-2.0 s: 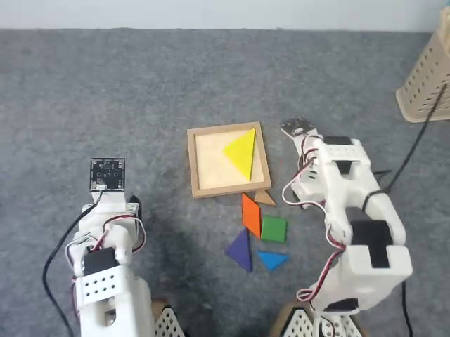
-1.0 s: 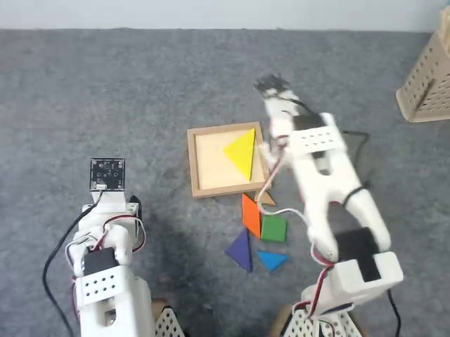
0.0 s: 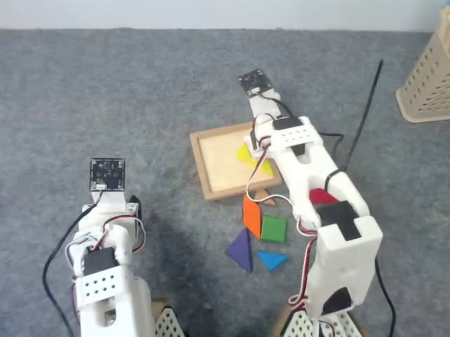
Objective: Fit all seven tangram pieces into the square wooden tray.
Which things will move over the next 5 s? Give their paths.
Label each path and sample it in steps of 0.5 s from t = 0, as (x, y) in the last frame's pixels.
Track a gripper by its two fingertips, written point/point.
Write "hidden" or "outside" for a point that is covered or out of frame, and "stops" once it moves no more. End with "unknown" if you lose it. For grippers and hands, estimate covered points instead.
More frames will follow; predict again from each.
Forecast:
square wooden tray: (236, 160) (238, 160) (238, 160) (249, 148) (253, 154) (254, 166) stops
large yellow triangle: (258, 152) (258, 153) hidden (268, 137) (275, 146) (278, 164) (278, 168) stops
orange parallelogram: (252, 216) (254, 218) (254, 218) (254, 218) (254, 218) (253, 225) stops
small tan triangle: (264, 198) (264, 198) (264, 198) (277, 192) (278, 193) (282, 208) (286, 211) stops
right gripper: (266, 152)/(272, 150) (258, 153)/(264, 150) (257, 176)/(263, 172) (274, 159)/(281, 157) (281, 171)/(288, 168) (272, 188)/(278, 185) (304, 183)/(311, 179) (313, 195)/(329, 182) (313, 195)/(331, 179) (314, 188)/(330, 175) (314, 182)/(328, 171)

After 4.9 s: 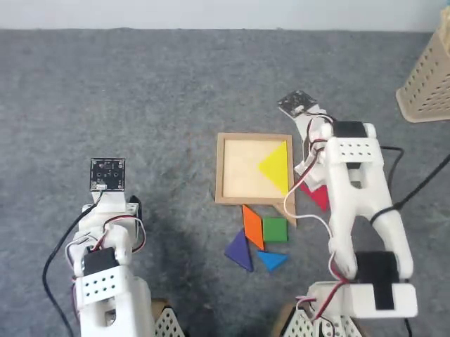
large yellow triangle: (278, 168) (278, 168) (278, 168) (278, 168) (274, 168) (265, 168) stops
large red triangle: (321, 188) (321, 188) (319, 184) (320, 183) (321, 199) (330, 209) (330, 209) (330, 209) (330, 213) (302, 178) (265, 159)
right gripper: (315, 182)/(329, 171) (309, 181)/(325, 171) (301, 173)/(319, 168) (306, 171)/(325, 168) (317, 176)/(335, 174) (314, 180)/(333, 175) (311, 221)/(337, 201) (316, 219)/(336, 204) (323, 207)/(331, 204) (297, 170)/(305, 168) (260, 154)/(267, 151)

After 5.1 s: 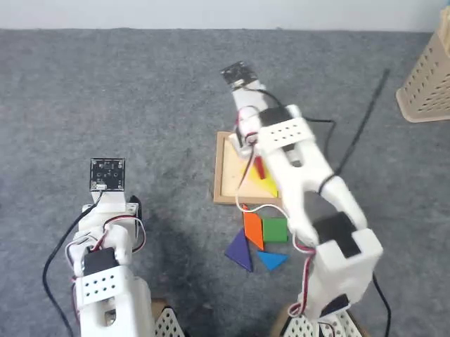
large yellow triangle: (265, 168) hidden (281, 166) stops
large red triangle: (257, 156) (238, 166) (256, 158) (253, 159) (246, 163) hidden hidden (250, 167) (253, 152) (255, 136) (258, 136)
right gripper: (252, 152)/(259, 149) (234, 165)/(242, 162) (252, 154)/(259, 152) (251, 161)/(257, 156) (248, 167)/(250, 160) (251, 173)/(253, 166) (255, 176)/(257, 168) (254, 173)/(257, 165) (253, 157)/(258, 151) (259, 142)/(260, 134) (261, 141)/(262, 133)

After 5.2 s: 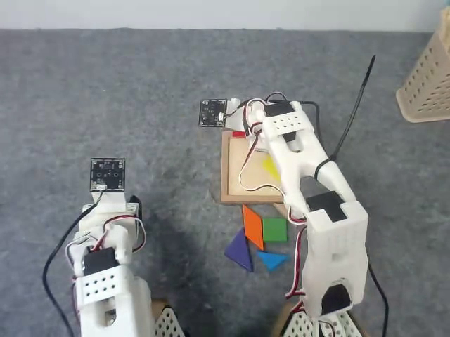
large red triangle: (259, 136) (261, 142) (263, 146) (262, 141) (261, 140) (261, 140) (259, 146) (257, 151) stops
right gripper: (262, 140)/(262, 133) (264, 147)/(264, 137) (267, 146)/(271, 137) (276, 149)/(282, 142) (278, 140)/(283, 134) (272, 134)/(278, 130) (270, 134)/(276, 131) (280, 150)/(286, 147) (292, 190)/(299, 186) (285, 221)/(293, 216) (271, 235)/(281, 226)

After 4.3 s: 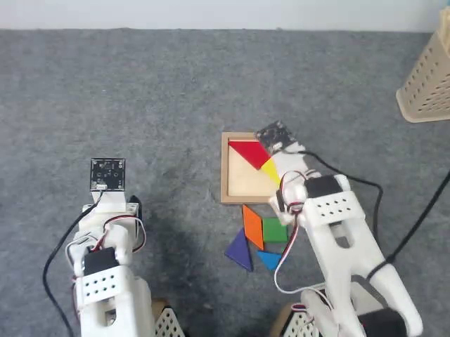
orange parallelogram: (253, 227) (253, 227) (253, 227) hidden hidden hidden (267, 233) (275, 227) (267, 212) (242, 188) (240, 178)
green square: (275, 230) hidden hidden hidden hidden hidden hidden (293, 233) stops
right gripper: (290, 216)/(297, 211) (277, 229)/(286, 222) (263, 243)/(274, 232) (248, 249)/(266, 233) (249, 243)/(267, 228) (249, 237)/(267, 223) (256, 228)/(270, 218) (267, 218)/(275, 214) (260, 206)/(268, 202) (236, 182)/(243, 178) (234, 175)/(241, 170)

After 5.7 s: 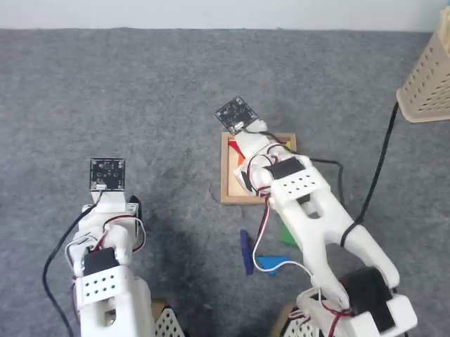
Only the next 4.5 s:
orange parallelogram: (249, 171) (249, 174) (255, 179) (263, 181) (268, 188) stops
right gripper: (253, 185)/(259, 180) (251, 184)/(257, 178) (256, 186)/(263, 179) (275, 189)/(283, 181) (279, 194)/(286, 187) (277, 205)/(286, 197) (283, 224)/(295, 212) (284, 224)/(297, 211) stops

